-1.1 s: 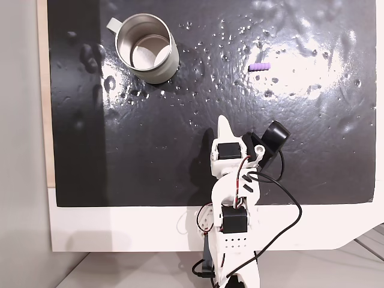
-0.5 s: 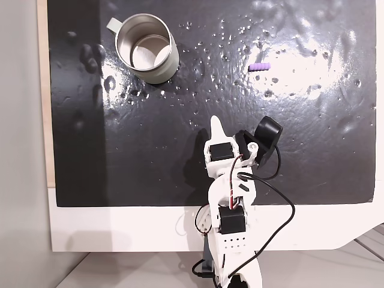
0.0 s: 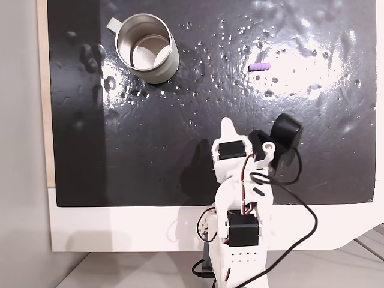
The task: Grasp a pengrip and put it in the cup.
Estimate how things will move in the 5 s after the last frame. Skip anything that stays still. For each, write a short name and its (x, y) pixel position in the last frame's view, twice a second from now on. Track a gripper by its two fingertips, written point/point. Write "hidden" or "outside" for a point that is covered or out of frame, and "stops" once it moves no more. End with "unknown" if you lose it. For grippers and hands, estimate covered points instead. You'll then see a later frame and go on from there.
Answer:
purple pen grip: (260, 67) (260, 67) (260, 67) (260, 67) (260, 67) (260, 70) (267, 62) (267, 49) (254, 44) hidden hidden
gripper: (229, 120)/(229, 120) (256, 94)/(259, 68) (265, 74)/(268, 45) (267, 77)/(268, 52) (269, 79)/(270, 56) (264, 78)/(264, 63) (267, 74)/(267, 73) (289, 51)/(289, 49) (221, 39)/(221, 37) (158, 45)/(158, 44) (148, 47)/(142, 31)

